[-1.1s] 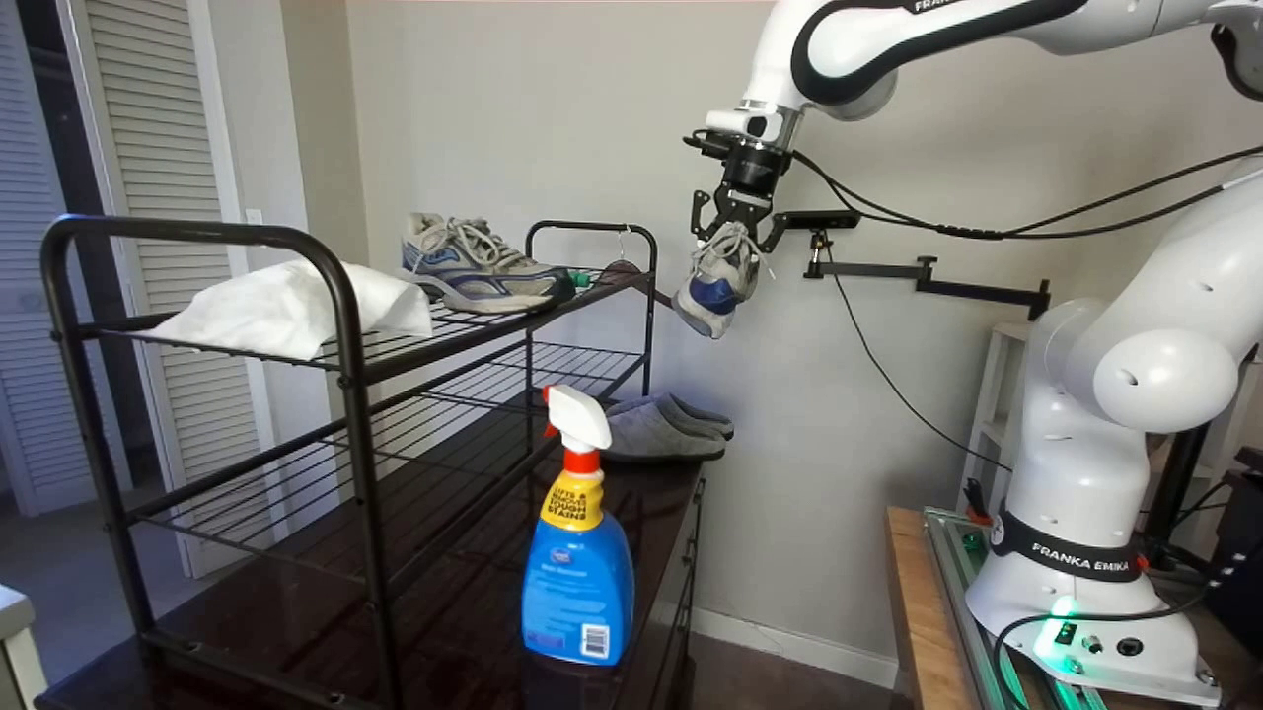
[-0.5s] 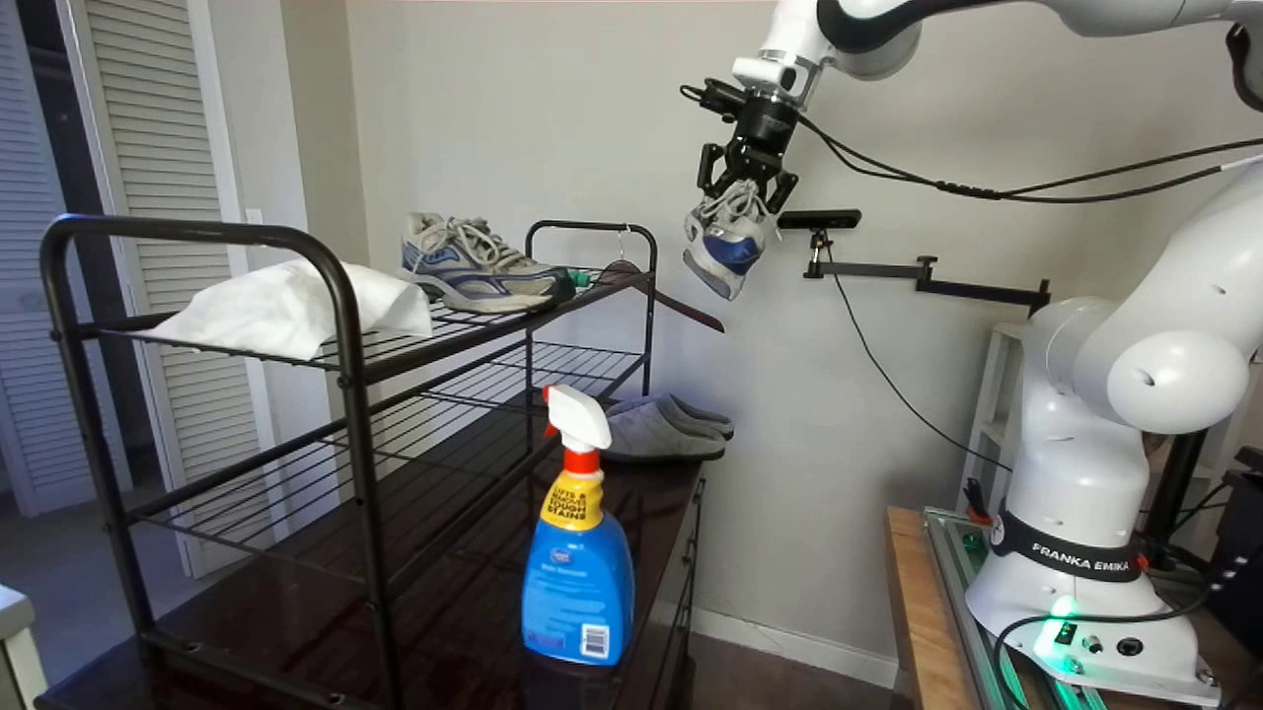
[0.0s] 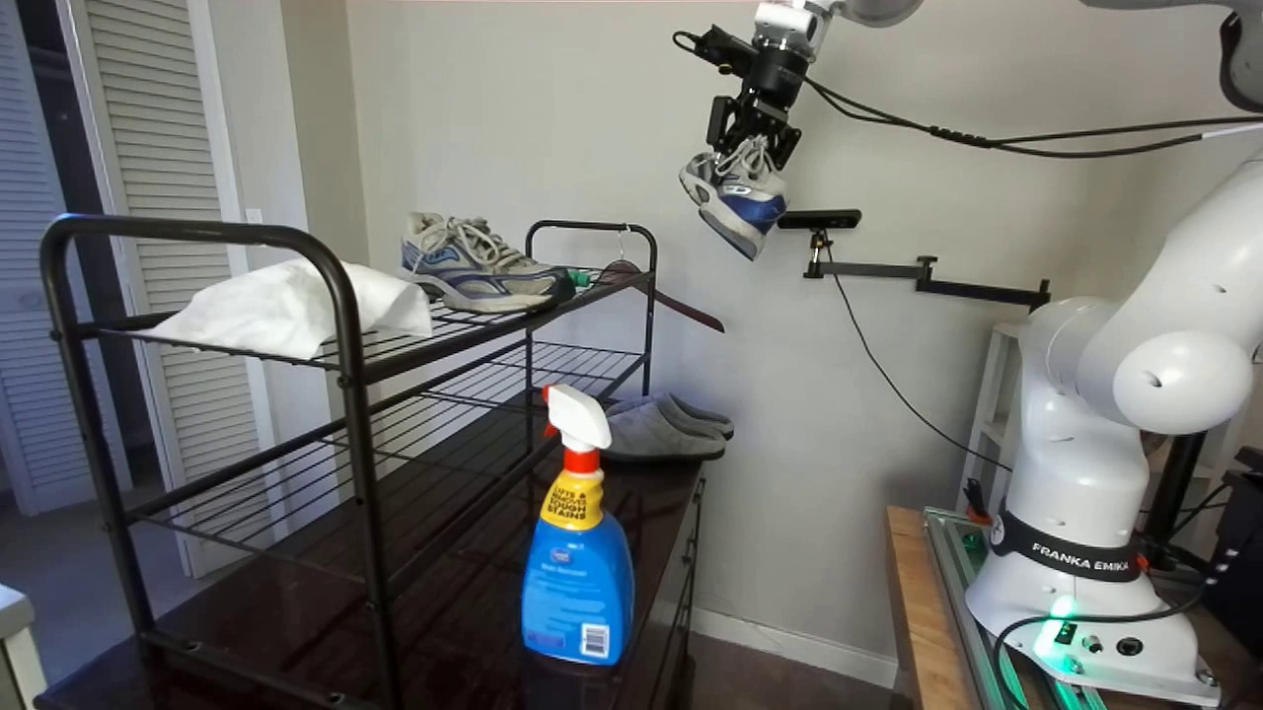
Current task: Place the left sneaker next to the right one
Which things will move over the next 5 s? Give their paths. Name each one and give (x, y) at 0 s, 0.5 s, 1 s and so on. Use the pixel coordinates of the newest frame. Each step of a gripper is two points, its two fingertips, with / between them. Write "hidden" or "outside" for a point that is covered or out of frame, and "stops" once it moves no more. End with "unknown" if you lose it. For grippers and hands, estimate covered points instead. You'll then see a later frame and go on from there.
white and blue sneaker: (736, 199) (729, 201) (714, 195) (684, 194) (659, 195) (621, 210) (606, 217) (591, 225) (568, 231) (557, 232) (551, 246)
gripper: (717, 185)/(747, 196) (712, 190)/(742, 200) (698, 186)/(724, 192) (650, 169)/(678, 177) (643, 179)/(671, 186) (603, 202)/(631, 204) (590, 208)/(618, 208) (578, 222)/(607, 221) (553, 223)/(583, 222) (537, 229)/(567, 228) (529, 228)/(568, 226)

